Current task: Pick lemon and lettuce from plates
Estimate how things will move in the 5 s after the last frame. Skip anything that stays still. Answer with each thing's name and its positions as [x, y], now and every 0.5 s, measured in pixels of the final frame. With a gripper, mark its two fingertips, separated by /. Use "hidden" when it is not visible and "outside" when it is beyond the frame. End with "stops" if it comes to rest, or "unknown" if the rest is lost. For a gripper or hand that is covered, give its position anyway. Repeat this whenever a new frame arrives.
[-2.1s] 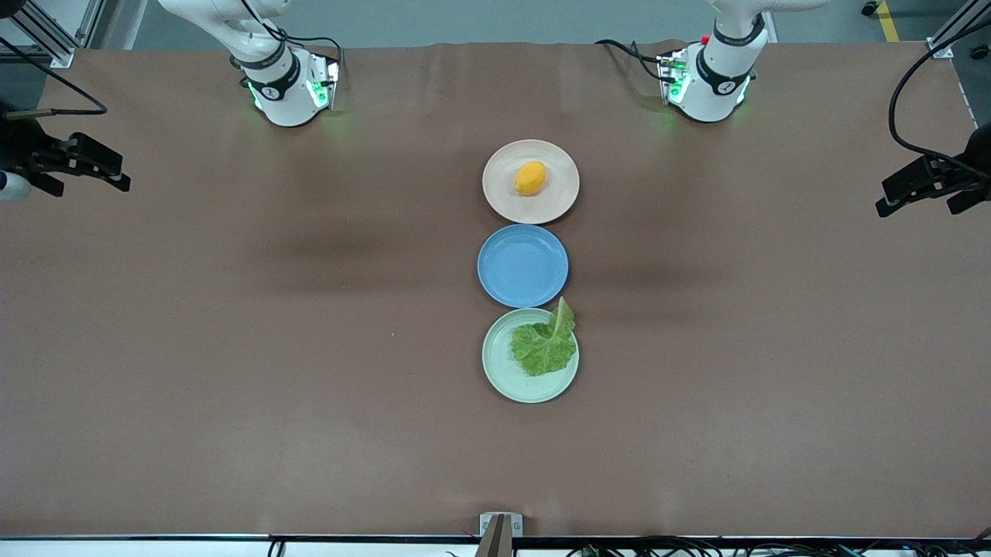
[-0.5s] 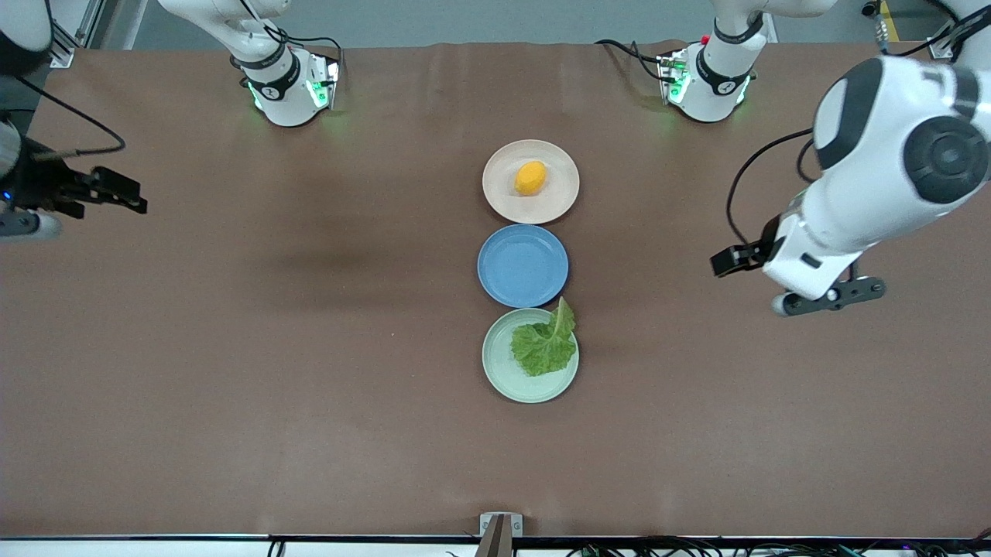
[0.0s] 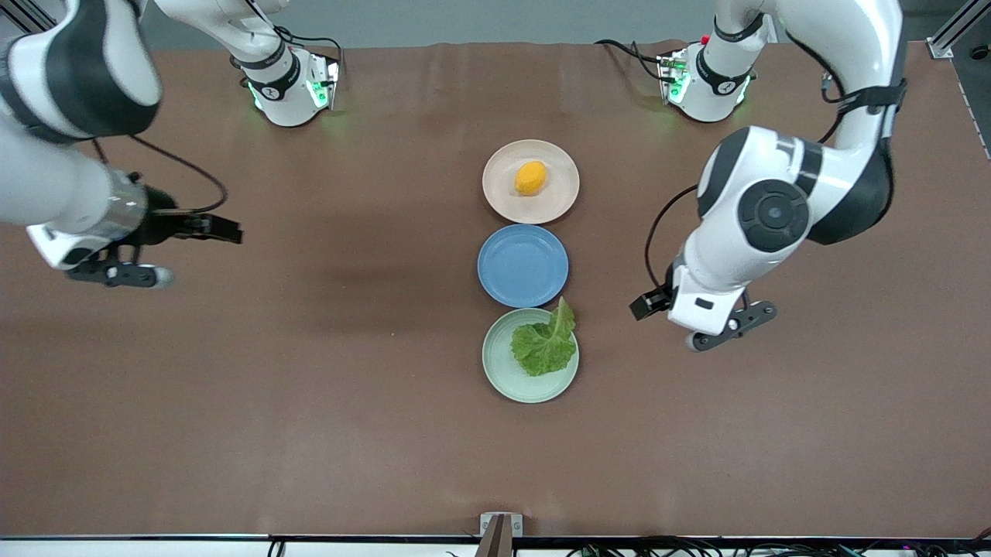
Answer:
yellow lemon: [530, 178] [530, 178] [530, 178] [530, 178] [530, 178] [530, 179] [503, 192] [418, 235] [324, 277] [277, 292] [269, 297]
green lettuce leaf: [545, 342] [545, 342] [545, 342] [545, 342] [545, 342] [544, 342] [543, 343] [541, 347] [556, 349] [605, 337] [678, 315]
robot's left gripper: [643, 313]/[688, 292] [580, 350]/[603, 311] [544, 372]/[544, 329] [539, 365]/[539, 325] [539, 362]/[540, 323] [537, 356]/[538, 328] [534, 345]/[534, 337] [533, 345]/[533, 342] [531, 354]/[531, 351] [598, 330]/[598, 326] [675, 309]/[676, 305]
robot's right gripper: [194, 232]/[245, 236] [389, 183]/[434, 201] [492, 166]/[530, 182] [508, 163]/[542, 180] [512, 167]/[544, 183] [519, 173]/[542, 184] [506, 187]/[530, 199] [411, 224]/[441, 234] [286, 282]/[316, 285] [263, 288]/[292, 285] [252, 296]/[280, 293]

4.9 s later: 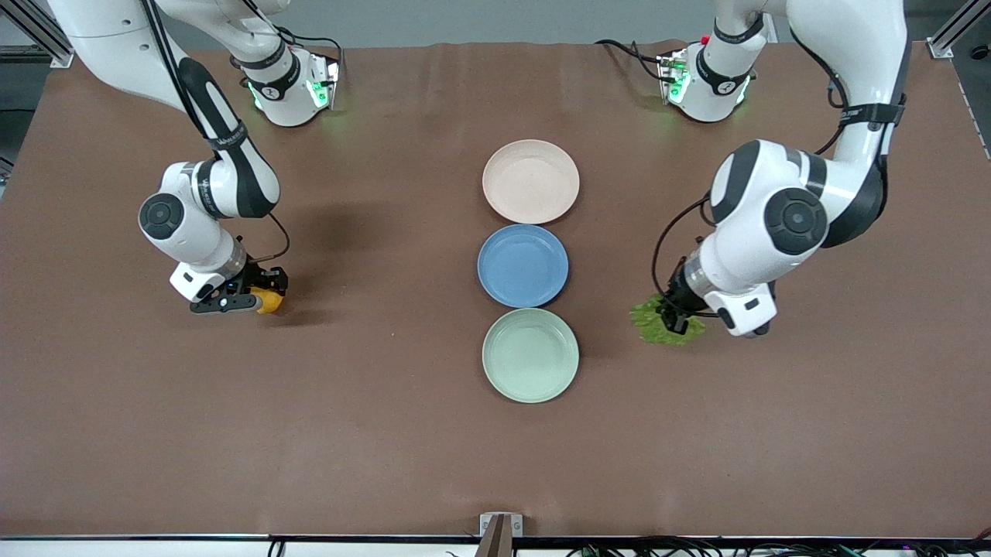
green lettuce leaf: [667, 319] [705, 305] [712, 306] [706, 311] stops
robot's left gripper: [659, 312]/[660, 309] [702, 300]/[702, 296] [709, 300]/[709, 297] [704, 309]/[704, 306] [714, 332]/[714, 304] [717, 322]/[740, 300] [751, 299]/[788, 291] [796, 245]/[846, 241] [841, 195]/[902, 191] [890, 173]/[956, 171] [871, 187]/[935, 187]
robot's right gripper: [253, 295]/[280, 292] [256, 294]/[283, 291] [265, 290]/[291, 286] [267, 288]/[294, 284] [261, 288]/[298, 282] [233, 294]/[275, 288] [172, 293]/[219, 288] [113, 280]/[167, 274] [96, 280]/[152, 275] [92, 252]/[149, 246] [73, 213]/[132, 207]

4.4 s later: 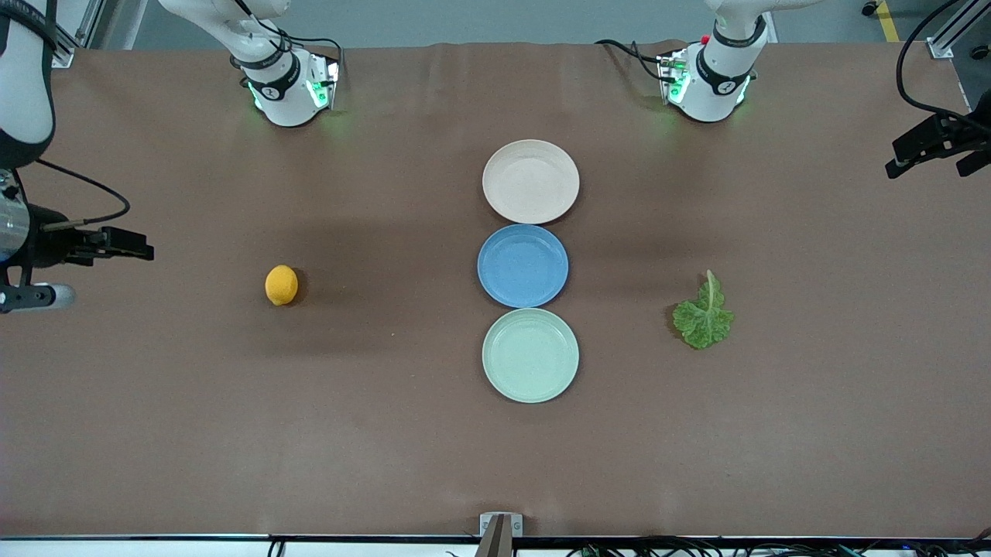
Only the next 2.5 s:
robot's left gripper: [889, 174]/[955, 171] [875, 181]/[939, 181] [875, 205]/[940, 204] [883, 204]/[948, 203] stops
robot's right gripper: [95, 259]/[151, 253] [75, 217]/[134, 212] [77, 200]/[138, 193] stops

